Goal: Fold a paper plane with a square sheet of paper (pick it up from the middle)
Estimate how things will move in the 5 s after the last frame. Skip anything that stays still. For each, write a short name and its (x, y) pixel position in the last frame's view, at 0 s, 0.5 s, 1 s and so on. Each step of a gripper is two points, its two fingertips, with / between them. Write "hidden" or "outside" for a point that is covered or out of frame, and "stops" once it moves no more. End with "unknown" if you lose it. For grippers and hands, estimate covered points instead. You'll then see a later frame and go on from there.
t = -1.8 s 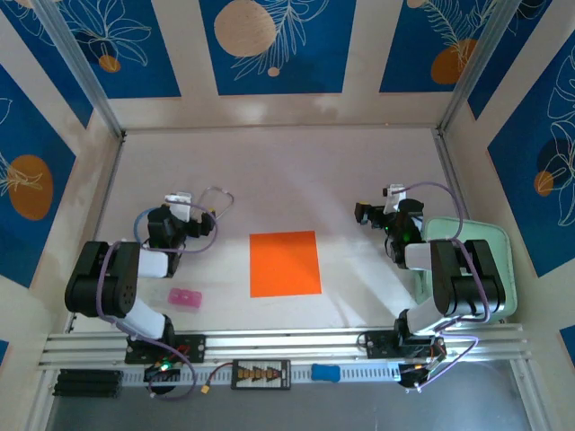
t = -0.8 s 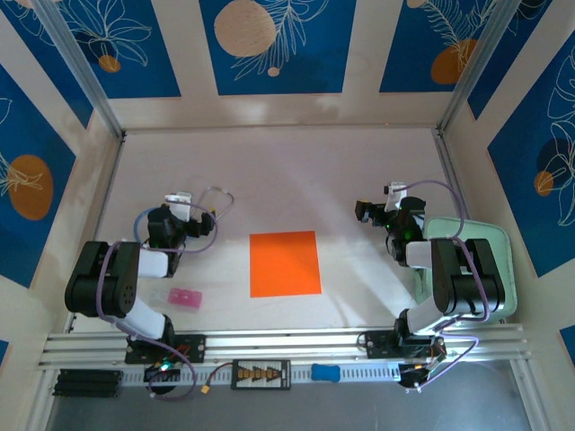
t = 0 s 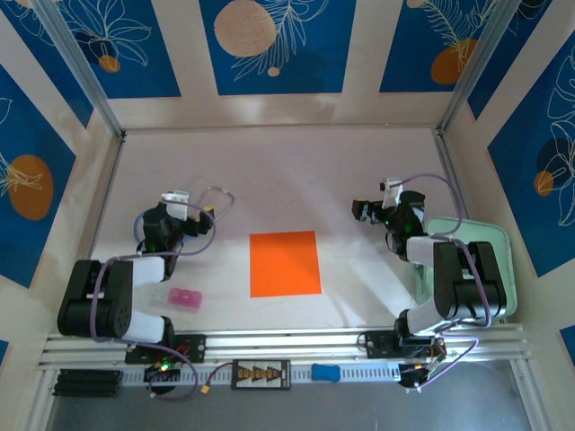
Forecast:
robot's left gripper: (178, 201)/(207, 207) (168, 199)/(194, 188) (202, 219)/(222, 207) (227, 244)/(252, 238) (249, 249)/(275, 249) (271, 258)/(298, 263) (273, 264)/(301, 268) (268, 253)/(297, 264) (260, 224)/(292, 231) (263, 241)/(293, 236) (271, 250)/(302, 248)
robot's right gripper: (358, 200)/(386, 197) (355, 181)/(380, 189) (343, 219)/(363, 229) (336, 232)/(356, 245) (340, 227)/(358, 241) (341, 234)/(362, 252) (350, 236)/(371, 255) (353, 239)/(376, 257) (358, 232)/(384, 247) (352, 233)/(373, 250) (349, 237)/(370, 256)

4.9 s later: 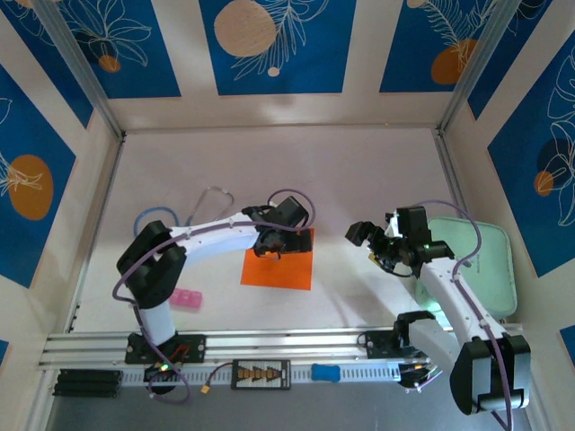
robot's left gripper: (272, 248)/(303, 245) (271, 250)/(302, 251) (270, 247)/(300, 254) (267, 252)/(298, 259) (267, 252)/(297, 259) (266, 250)/(296, 257) (259, 251)/(289, 255) (260, 252)/(291, 256) stops
robot's right gripper: (349, 237)/(370, 255) (347, 239)/(369, 257) (346, 240)/(367, 259) (345, 240)/(365, 259) (342, 240)/(361, 257) (339, 239)/(359, 255) (336, 240)/(356, 256) (335, 242)/(355, 258) (336, 243)/(358, 260) (335, 241)/(358, 256) (335, 238)/(357, 252)

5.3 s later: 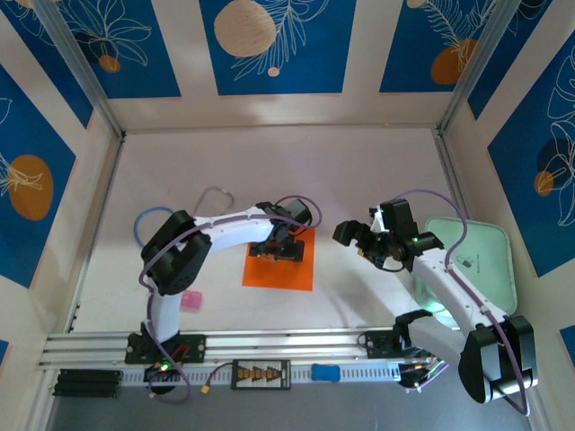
orange square paper sheet: (279, 257) (279, 257) (279, 257) (282, 257) (290, 257) (300, 252) (311, 248) (311, 247) (306, 248) (303, 251) (301, 252)
robot's left gripper: (262, 253)/(293, 258) (263, 255)/(294, 256) (263, 258)/(292, 260) (267, 258)/(290, 259) (275, 257)/(290, 258) (289, 254)/(301, 254) (303, 246)/(312, 243) (300, 247)/(308, 243) (297, 250)/(304, 246) (292, 253)/(300, 249) (292, 254)/(297, 251)
robot's right gripper: (336, 237)/(359, 251) (336, 238)/(359, 252) (333, 237)/(357, 250) (344, 239)/(372, 252) (349, 237)/(373, 250) (347, 236)/(368, 250) (338, 236)/(357, 249) (333, 237)/(351, 251) (336, 236)/(357, 251) (346, 248)/(369, 265) (350, 247)/(373, 263)

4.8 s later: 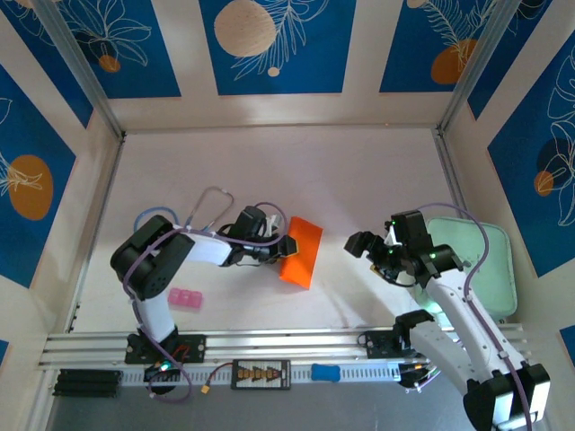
robot's left gripper: (291, 254)/(298, 250) (290, 254)/(297, 251) (287, 254)/(295, 250) (276, 255)/(291, 250) (275, 255)/(287, 252) (277, 256)/(286, 252) (288, 261)/(296, 256) (286, 260)/(296, 256) (279, 256)/(293, 251) stops
robot's right gripper: (349, 249)/(372, 266) (343, 239)/(363, 254) (332, 247)/(351, 261) (329, 245)/(348, 259) (327, 249)/(346, 263) (326, 253)/(345, 267) (325, 254)/(344, 268) (323, 255)/(342, 270) (319, 258)/(335, 269) (308, 250)/(317, 255) (311, 251)/(316, 253)

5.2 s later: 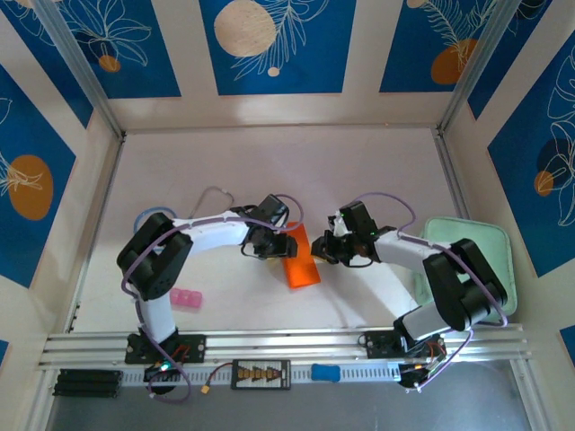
robot's right gripper: (311, 253)/(314, 255) (307, 256)/(307, 256) (303, 261)/(303, 261) (302, 261)/(303, 261) (302, 260)/(304, 261) (312, 256)/(315, 259) (330, 251)/(335, 254) (328, 254)/(333, 257) (326, 257)/(331, 260) (324, 260)/(329, 263) (323, 260)/(327, 263)

